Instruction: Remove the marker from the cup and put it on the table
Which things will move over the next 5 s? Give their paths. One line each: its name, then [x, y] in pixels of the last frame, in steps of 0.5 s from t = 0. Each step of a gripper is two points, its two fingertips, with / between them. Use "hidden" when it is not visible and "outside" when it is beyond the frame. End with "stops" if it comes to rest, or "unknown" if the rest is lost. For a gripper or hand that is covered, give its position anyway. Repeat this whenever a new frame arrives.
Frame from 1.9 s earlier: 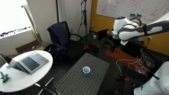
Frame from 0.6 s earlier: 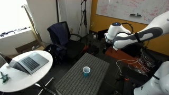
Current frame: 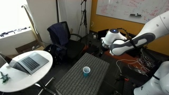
gripper: [103, 52]/[99, 57] [99, 55]/[96, 60] [96, 58]/[94, 64] [95, 60]/[92, 66] [93, 63]/[91, 68] [93, 63]/[90, 69] [91, 64]/[88, 69] [90, 64]/[87, 69] [89, 66]/[86, 70] [88, 67]/[86, 70] [87, 68]/[86, 70]

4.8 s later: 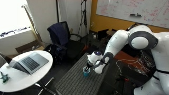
marker with blue cap: [86, 71] [86, 71] [86, 71] [86, 71] [86, 71] [86, 71] [86, 71] [86, 70] [86, 69] [86, 67] [85, 66]
gripper: [87, 68]/[86, 70] [87, 68]/[85, 70] [87, 68]/[85, 70] [86, 68]/[84, 70] [85, 68]/[84, 70] [85, 69]/[84, 70] [85, 69]/[84, 70] [85, 68]/[85, 70] [86, 68]/[86, 69] [86, 65]/[85, 67] [85, 63]/[84, 64]

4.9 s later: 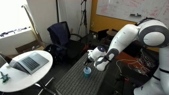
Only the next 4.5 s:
marker with blue cap: [86, 66] [84, 65] [82, 67] [80, 69] [79, 72] [80, 75] [79, 76] [78, 78] [75, 82] [74, 83]
gripper: [85, 63]/[84, 64] [84, 62]/[83, 63] [81, 63]/[81, 65] [79, 66]/[79, 68] [78, 69]/[78, 70] [79, 72]/[78, 74] [77, 74]/[77, 76] [76, 75]/[76, 77] [76, 75]/[76, 77] [76, 73]/[77, 78]

